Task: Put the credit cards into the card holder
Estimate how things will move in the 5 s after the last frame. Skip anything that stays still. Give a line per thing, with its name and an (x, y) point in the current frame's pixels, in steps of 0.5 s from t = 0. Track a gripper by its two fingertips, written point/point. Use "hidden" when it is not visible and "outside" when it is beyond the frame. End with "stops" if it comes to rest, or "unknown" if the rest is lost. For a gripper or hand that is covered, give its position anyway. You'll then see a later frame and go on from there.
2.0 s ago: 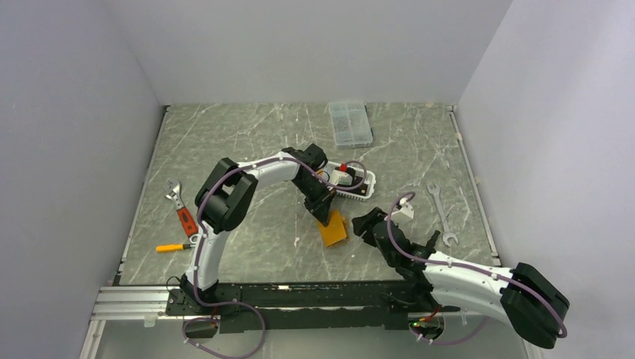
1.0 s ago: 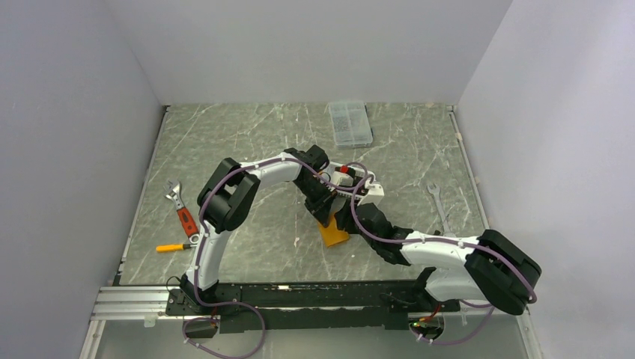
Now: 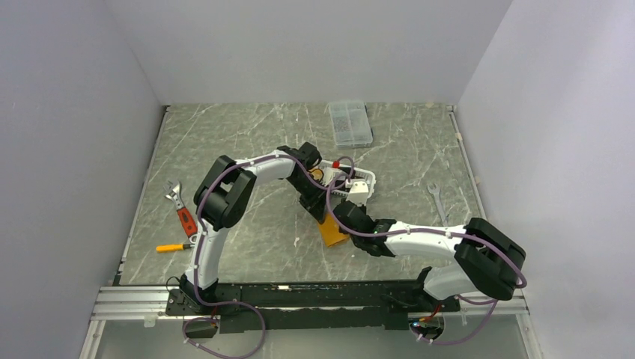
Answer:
robot's left gripper: (323, 223)/(323, 223) (319, 226)/(319, 226) (326, 241)/(326, 242) (326, 242)/(326, 242) (325, 243)/(325, 243) (325, 243)/(325, 243) (325, 242)/(325, 242) (323, 240)/(323, 240) stops
robot's right gripper: (343, 215)/(344, 215) (346, 215)/(347, 215) (349, 224)/(349, 224) (345, 226)/(345, 226) (341, 227)/(342, 227) (339, 229)/(340, 229) (337, 226)/(338, 226) (327, 227)/(337, 227) (332, 230)/(342, 230) (332, 229)/(340, 228) (338, 229)/(338, 229)

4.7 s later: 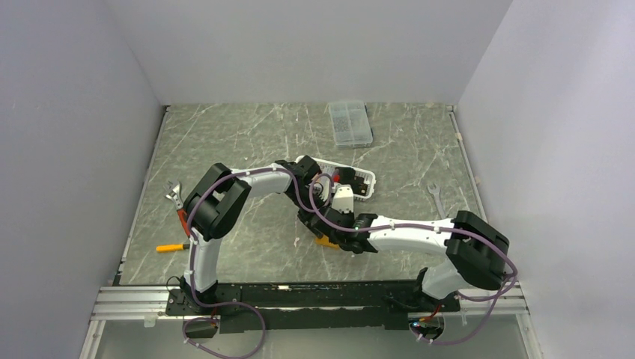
robot's left gripper: (321, 237)/(321, 237) (321, 237)/(321, 237) (322, 237)/(322, 237) (322, 237)/(322, 237) (321, 237)/(321, 237) (322, 237)/(322, 237) (319, 234)/(319, 234) (317, 230)/(318, 231) (307, 200)/(309, 203) (290, 183)/(293, 186) (281, 178)/(286, 184)

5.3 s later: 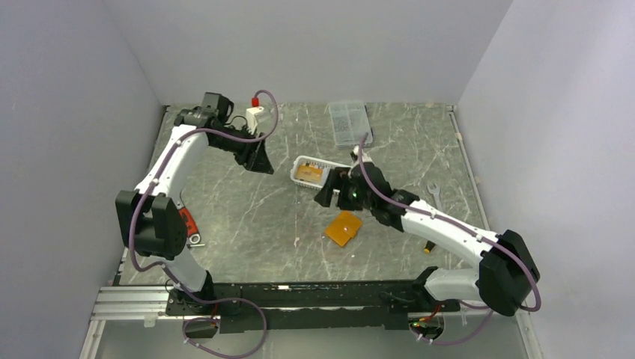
robot's left gripper: (267, 165)/(274, 171) (232, 161)/(250, 172) (205, 182)/(226, 185) (201, 173)/(223, 177) (208, 170)/(232, 175) (208, 175)/(233, 183) (203, 177)/(230, 184) (205, 168)/(231, 175) (197, 171)/(225, 173) stops
robot's right gripper: (316, 198)/(338, 201) (350, 166)/(378, 170) (408, 181)/(435, 191) (424, 175)/(449, 189) (422, 173)/(448, 186) (421, 175)/(447, 187) (413, 182)/(440, 191) (413, 166)/(440, 174) (412, 172)/(439, 181) stops

